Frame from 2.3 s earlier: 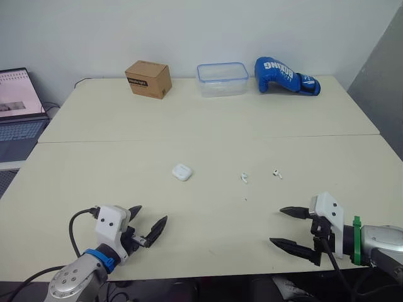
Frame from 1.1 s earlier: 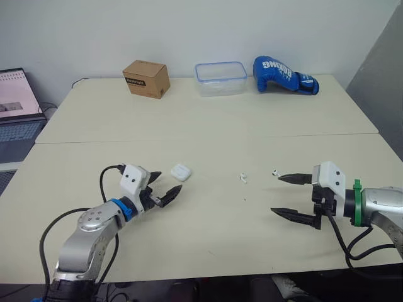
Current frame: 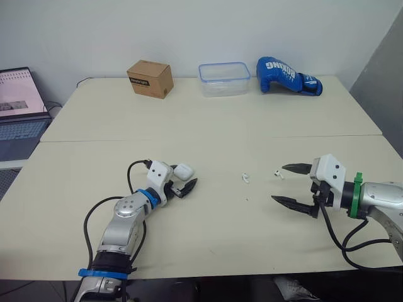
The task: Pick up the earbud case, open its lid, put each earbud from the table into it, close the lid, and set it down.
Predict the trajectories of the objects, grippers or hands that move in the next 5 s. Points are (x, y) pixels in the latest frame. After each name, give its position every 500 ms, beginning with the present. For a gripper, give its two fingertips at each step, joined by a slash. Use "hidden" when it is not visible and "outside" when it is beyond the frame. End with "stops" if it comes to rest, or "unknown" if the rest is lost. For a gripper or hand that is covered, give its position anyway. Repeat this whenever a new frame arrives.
white earbud case: (183, 172) (185, 174) (190, 171) (216, 158) (238, 147) (240, 148) (240, 148) (242, 153) (240, 162) (233, 169) (226, 173)
left gripper: (179, 165)/(198, 178) (181, 167)/(195, 177) (185, 165)/(199, 176) (216, 147)/(223, 168) (241, 133)/(243, 162) (243, 135)/(246, 164) (244, 134)/(247, 163) (238, 138)/(240, 170) (227, 147)/(229, 181) (224, 156)/(226, 182) (224, 163)/(225, 184)
right gripper: (281, 167)/(271, 196) (278, 169)/(268, 199) (275, 160)/(264, 188) (253, 157)/(247, 171) (235, 154)/(232, 156) (233, 152)/(230, 154) (233, 153)/(230, 154) (235, 157)/(232, 160) (235, 165)/(232, 171) (231, 166)/(228, 178) (227, 166)/(225, 182)

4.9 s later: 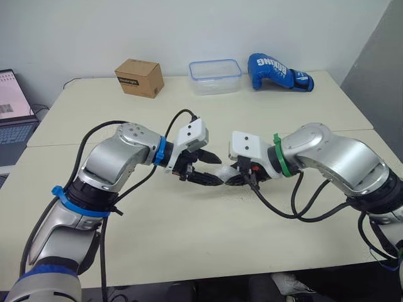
white earbud case: (227, 174) (227, 171) (227, 171) (227, 171) (227, 171) (218, 168) (212, 165) (211, 167) stops
left gripper: (222, 162)/(224, 183) (223, 165)/(224, 181) (223, 164)/(226, 180) (224, 167)/(226, 179) (223, 167)/(226, 179) (215, 164)/(218, 174) (209, 163)/(212, 172) (208, 165)/(212, 174) (208, 165)/(211, 174) (208, 165)/(211, 174) (208, 170)/(211, 179)
right gripper: (228, 167)/(225, 183) (228, 165)/(225, 180) (228, 164)/(225, 179) (227, 165)/(225, 182) (226, 164)/(223, 186) (228, 158)/(227, 181) (228, 153)/(227, 176) (223, 151)/(220, 175) (221, 151)/(216, 173) (218, 150)/(213, 171) (221, 143)/(215, 163)

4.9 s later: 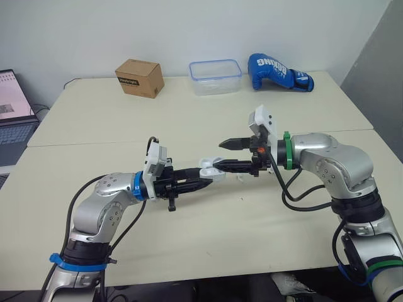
white earbud case: (212, 170) (203, 165) (194, 159) (194, 156) (194, 156) (194, 157) (194, 157) (194, 158) stops
left gripper: (210, 171)/(213, 181) (201, 166)/(204, 175) (192, 160)/(196, 169) (192, 158)/(195, 166) (192, 158)/(196, 166) (192, 159)/(196, 167) (192, 160)/(196, 168) stops
right gripper: (219, 145)/(212, 165) (230, 132)/(226, 154) (235, 153)/(229, 171) (245, 157)/(233, 168) (246, 160)/(234, 169) (244, 164)/(233, 173) (243, 168)/(232, 176) (239, 171)/(230, 177) (247, 176)/(241, 180) (260, 183)/(257, 185) (279, 192)/(276, 196)

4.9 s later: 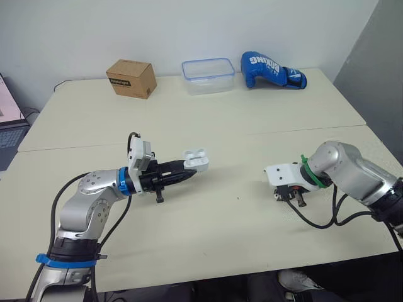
white earbud case: (196, 160) (196, 160) (197, 160) (197, 160) (197, 160) (197, 160) (197, 161) (201, 158) (210, 151) (218, 145) (221, 140)
white earbud: hidden hidden hidden hidden hidden hidden hidden hidden hidden (244, 129) (238, 122)
left gripper: (193, 162)/(197, 171) (193, 162)/(197, 171) (194, 162)/(198, 170) (195, 162)/(198, 170) (195, 162)/(198, 170) (195, 162)/(198, 170) (195, 163)/(198, 171) (198, 160)/(202, 168) (207, 152)/(211, 161) (215, 146)/(219, 154) (219, 141)/(223, 150)
right gripper: (279, 192)/(276, 195) (281, 194)/(278, 198) (285, 196)/(282, 201) (287, 197)/(284, 202) (287, 198)/(284, 203) (286, 198)/(284, 203) (285, 199)/(284, 203) (276, 186)/(274, 189) (255, 152)/(252, 155) (243, 128)/(239, 131) (238, 122)/(233, 124)

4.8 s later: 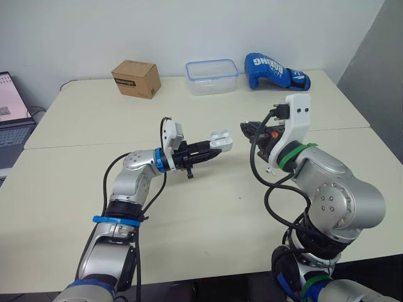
white earbud case: (221, 141) (222, 138) (222, 136) (221, 135) (221, 134) (222, 134) (226, 132) (226, 125) (220, 125) (216, 136) (214, 142)
white earbud: (246, 123) (227, 122) (215, 123) (213, 128) (215, 129) (216, 129) (220, 129) (221, 127) (215, 127) (210, 138) (208, 144)
left gripper: (219, 142)/(222, 150) (220, 140)/(224, 149) (221, 139)/(224, 147) (219, 138)/(223, 146) (220, 137)/(223, 146) (221, 136)/(224, 145) (224, 134)/(228, 143) (223, 128)/(227, 136) (218, 127)/(222, 136) (213, 137)/(217, 146) (212, 143)/(215, 152)
right gripper: (245, 122)/(241, 125) (227, 121)/(222, 124) (215, 122)/(210, 125) (213, 126)/(208, 129) (215, 128)/(210, 131) (216, 127)/(212, 130) (220, 127)/(216, 130) (226, 126)/(211, 129) (236, 117)/(223, 130) (266, 146)/(257, 159) (274, 161)/(266, 171)

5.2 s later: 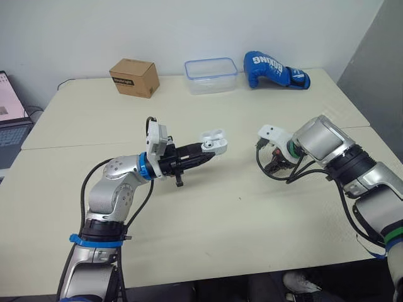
right gripper: (273, 162)/(264, 171) (268, 168)/(261, 173) (266, 170)/(263, 172) (270, 169)/(267, 171) (275, 178)/(272, 181) (279, 181)/(276, 186) (280, 183)/(277, 190) (278, 183)/(275, 189) (276, 182)/(273, 187) stops

